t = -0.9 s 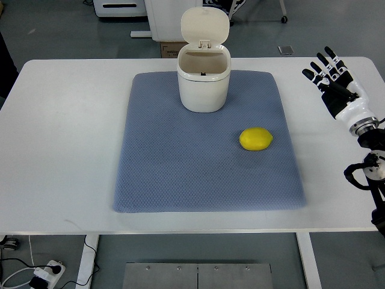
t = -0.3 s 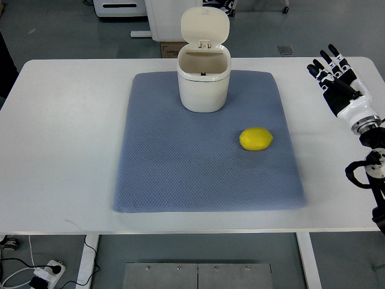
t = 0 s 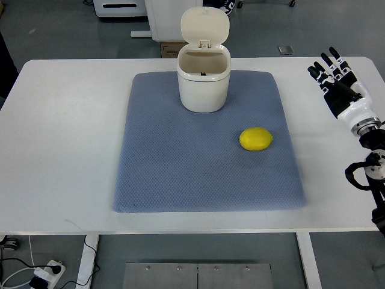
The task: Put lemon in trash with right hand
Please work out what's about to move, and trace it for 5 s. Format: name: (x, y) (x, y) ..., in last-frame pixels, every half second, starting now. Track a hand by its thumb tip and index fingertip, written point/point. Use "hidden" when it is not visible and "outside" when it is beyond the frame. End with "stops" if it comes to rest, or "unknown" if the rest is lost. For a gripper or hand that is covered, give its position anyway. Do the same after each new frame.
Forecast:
black and white robot hand: (309, 68)/(331, 48) (308, 68)/(331, 47) (293, 87)/(314, 59) (271, 104)/(288, 64) (263, 106)/(277, 65) (268, 110)/(285, 70) (257, 130)/(271, 85) (250, 144)/(261, 97) (248, 150)/(259, 103) (247, 152)/(257, 110) (247, 153)/(250, 123)

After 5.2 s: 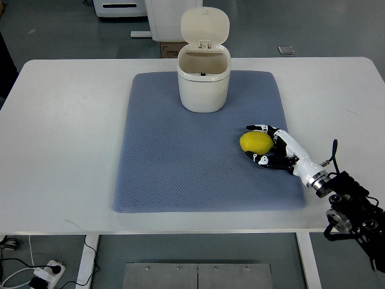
yellow lemon: (256, 143) (265, 129) (278, 76) (260, 43) (230, 39) (214, 42) (217, 47) (210, 63) hidden hidden hidden
black and white robot hand: (247, 153)/(247, 127) (254, 137)/(255, 117) (266, 86)/(266, 64) (248, 56)/(247, 33) (219, 54)/(216, 30) (205, 58)/(202, 35) (209, 61)/(206, 40) (212, 66)/(212, 26) (219, 70)/(221, 20) (239, 67)/(246, 22) (264, 57)/(281, 23)

